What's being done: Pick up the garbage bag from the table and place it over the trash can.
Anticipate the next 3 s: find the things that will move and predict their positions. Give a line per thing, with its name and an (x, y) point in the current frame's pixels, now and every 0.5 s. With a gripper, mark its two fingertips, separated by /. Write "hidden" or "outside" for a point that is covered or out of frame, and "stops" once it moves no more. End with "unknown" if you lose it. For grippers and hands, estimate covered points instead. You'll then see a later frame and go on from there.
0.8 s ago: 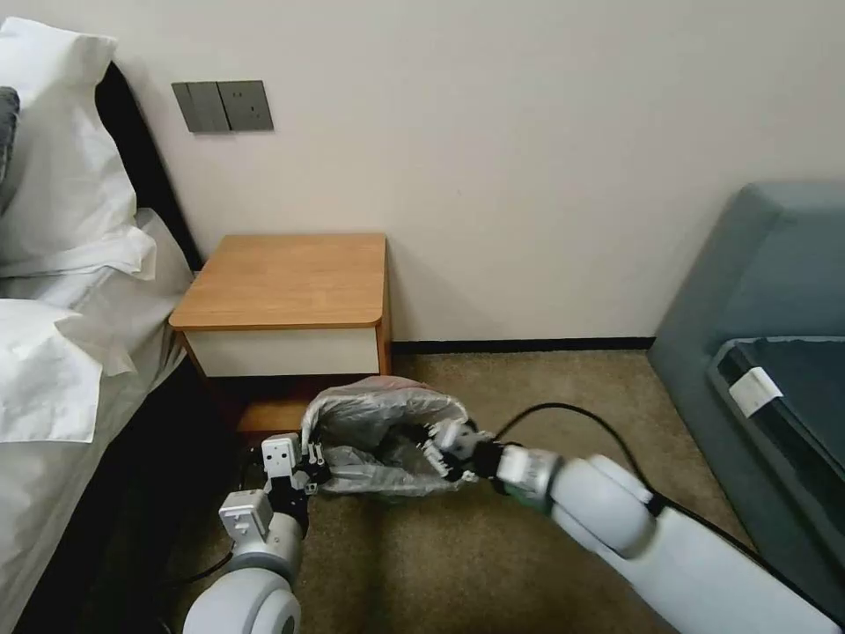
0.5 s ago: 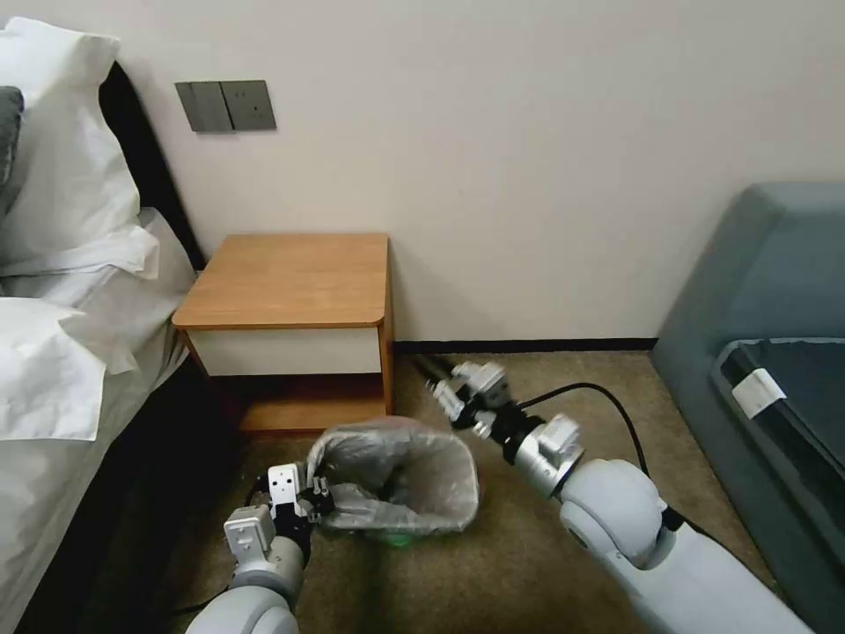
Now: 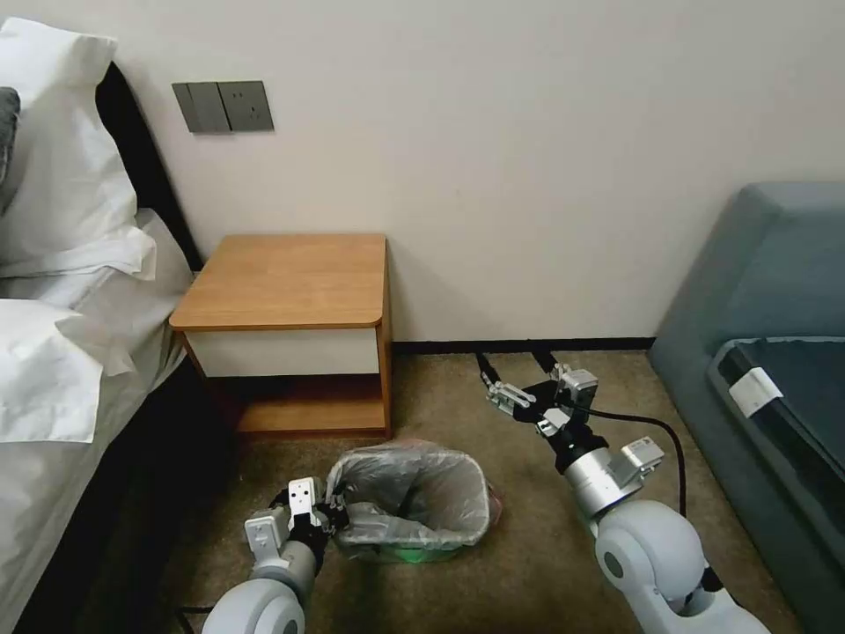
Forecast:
robot's left gripper: (342, 479)/(343, 478) (327, 481)/(345, 475) (306, 478)/(354, 467) (268, 423)/(329, 419) (261, 436)/(320, 432) stops
robot's right gripper: (527, 344)/(480, 356) (516, 358)/(462, 374) (515, 364)/(461, 380) (521, 383)/(462, 399) (550, 409)/(490, 419) stops

